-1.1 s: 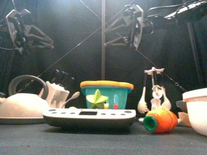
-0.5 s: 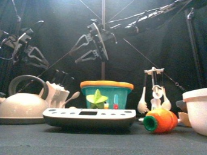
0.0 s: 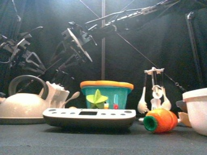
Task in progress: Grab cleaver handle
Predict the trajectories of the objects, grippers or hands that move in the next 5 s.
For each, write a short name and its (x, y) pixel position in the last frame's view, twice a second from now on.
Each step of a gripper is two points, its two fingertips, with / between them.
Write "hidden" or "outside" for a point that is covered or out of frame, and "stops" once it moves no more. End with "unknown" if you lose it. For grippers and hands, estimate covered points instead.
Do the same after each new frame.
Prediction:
toy cleaver with black handle: (46, 90) (46, 90) (45, 91) (45, 91) (45, 91) (45, 91) (44, 90) (44, 88) (45, 84) (48, 75) (51, 64)
white knife block: (54, 98) (54, 99) (53, 99) (53, 99) (53, 99) (53, 99) (52, 98) (50, 98) (48, 98) stops
small white spoon: (71, 99) (70, 99) (69, 99) (69, 99) (70, 99) (69, 99) (68, 99) (67, 98) (65, 99) stops
left gripper: (46, 70)/(44, 73) (44, 74)/(42, 78) (43, 78)/(40, 82) (41, 82)/(39, 86) stops
right gripper: (50, 62)/(58, 70) (48, 65)/(56, 72) (46, 69)/(54, 75) (44, 73)/(52, 78) (49, 77)/(53, 79) (51, 77)/(53, 78) (51, 75)/(53, 76) (50, 72)/(52, 73) (51, 66)/(53, 67) (54, 56)/(56, 57) (57, 44)/(59, 45)

